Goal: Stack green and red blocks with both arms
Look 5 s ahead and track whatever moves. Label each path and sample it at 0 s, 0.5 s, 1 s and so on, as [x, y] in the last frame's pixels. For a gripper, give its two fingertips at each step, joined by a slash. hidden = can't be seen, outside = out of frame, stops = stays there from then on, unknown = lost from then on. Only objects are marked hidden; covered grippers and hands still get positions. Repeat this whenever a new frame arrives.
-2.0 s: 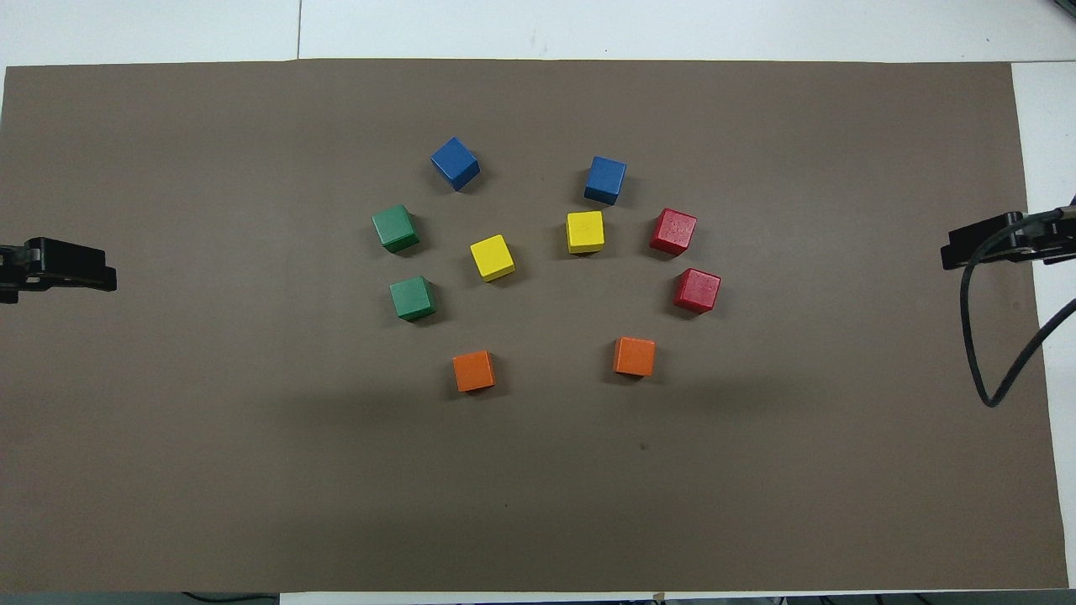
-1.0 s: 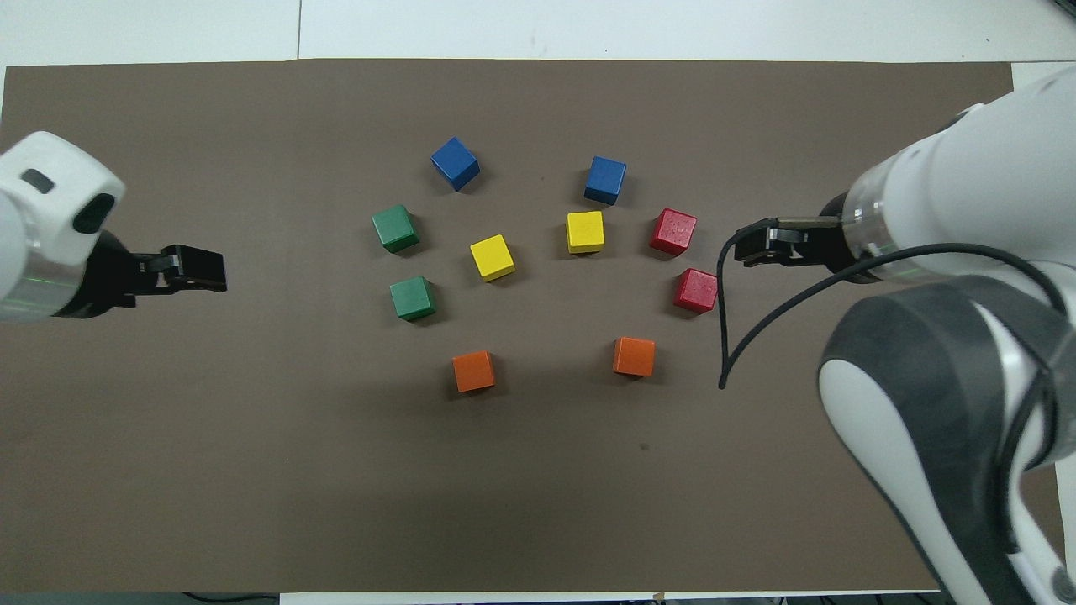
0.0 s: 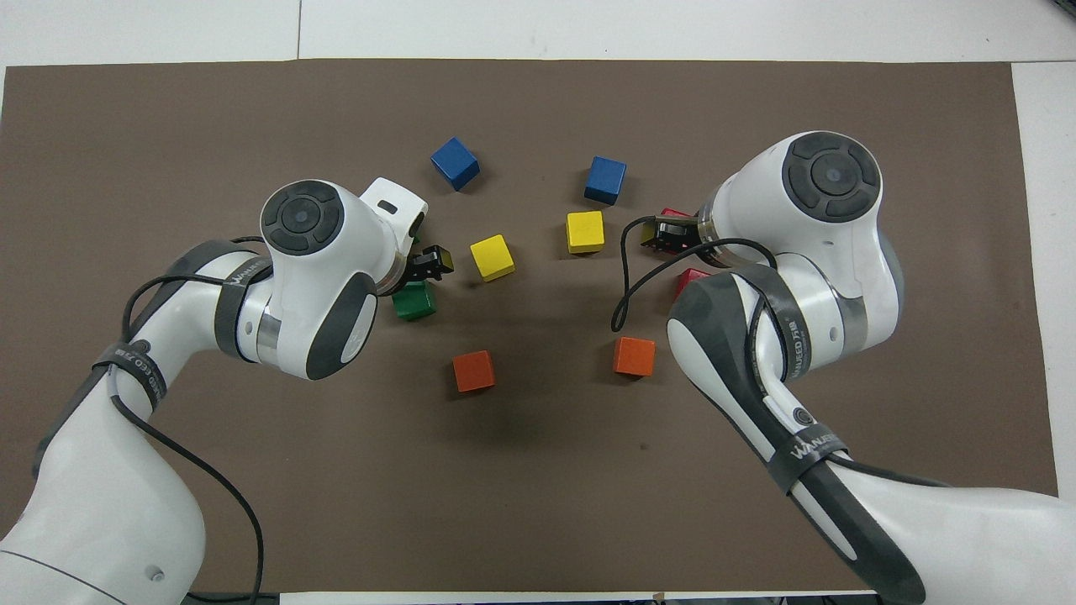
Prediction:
green block: [412, 299] [412, 299] [413, 299] [410, 297] [329, 278] [161, 282] [140, 291] stops
red block: [698, 291] [698, 291] [698, 291] [698, 291] [698, 290] [719, 280] [824, 241] [855, 247] [854, 261] stops
robot's left gripper: [433, 270]/[376, 286] [435, 271]/[380, 292] [439, 279]/[389, 299] [435, 291]/[404, 303] [349, 264]/[315, 275] [160, 282]/[123, 287] [139, 295]/[105, 296] [149, 292]/[115, 292] [154, 293]/[102, 291] [133, 249]/[69, 249] [298, 202]/[235, 225]
robot's right gripper: [725, 254]/[660, 244] [747, 287]/[685, 269] [746, 293]/[686, 271] [733, 293]/[676, 272] [724, 294]/[670, 275] [728, 280]/[694, 272] [878, 214]/[841, 216] [866, 240]/[832, 245] [874, 249]/[840, 254] [871, 253]/[838, 258] [882, 251]/[834, 258]

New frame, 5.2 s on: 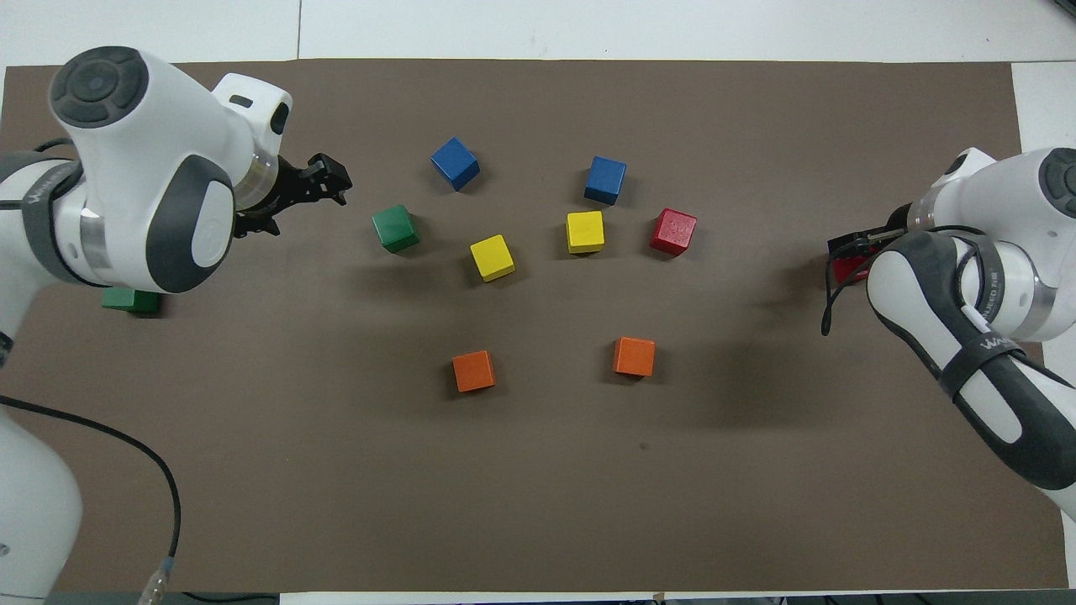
green block: [395, 229] [395, 229] [395, 229] [395, 229] [395, 231] [366, 226] [243, 246] [94, 277] [101, 287] stops
red block: [672, 232] [672, 232] [672, 232] [672, 232] [672, 233] [699, 222] [778, 221] [870, 223] [864, 250] [868, 257] [876, 259]
robot's left gripper: [334, 196]/[274, 224] [393, 194]/[340, 227] [397, 180]/[349, 216] [411, 194]/[363, 226] [403, 210]/[375, 227] [388, 208]/[359, 225] [231, 210]/[193, 218] [110, 264]/[73, 261] [124, 272]/[89, 267] stops
robot's right gripper: [893, 242]/[835, 251] [822, 197]/[753, 186] [717, 210]/[656, 194] [713, 218]/[655, 201] [699, 232]/[644, 216] [707, 225]/[674, 218] [844, 167]/[806, 172] [895, 204]/[860, 212] [878, 225]/[844, 234] [889, 230]/[854, 236] [900, 241]/[865, 246]

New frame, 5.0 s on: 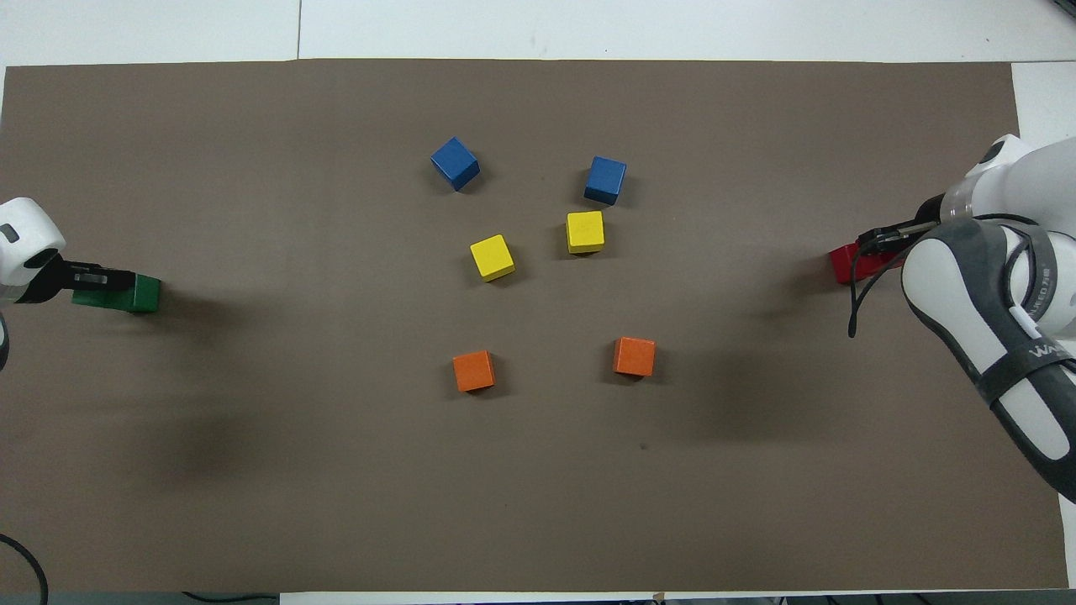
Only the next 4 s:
robot's left gripper: [124, 277]/[89, 273] [132, 274]/[70, 267] [92, 254]/[25, 245] [77, 246]/[1, 254] [67, 267]/outside [46, 276]/outside [75, 293]/outside [89, 289]/outside [87, 272]/outside
robot's right gripper: [900, 241]/[865, 247] [895, 248]/[860, 254] [893, 249]/[859, 256] [895, 249]/[857, 258] [909, 243]/[850, 256] [926, 230]/[856, 238] [980, 255]/[898, 262] [1034, 255]/[943, 263] [1044, 242]/[951, 247]

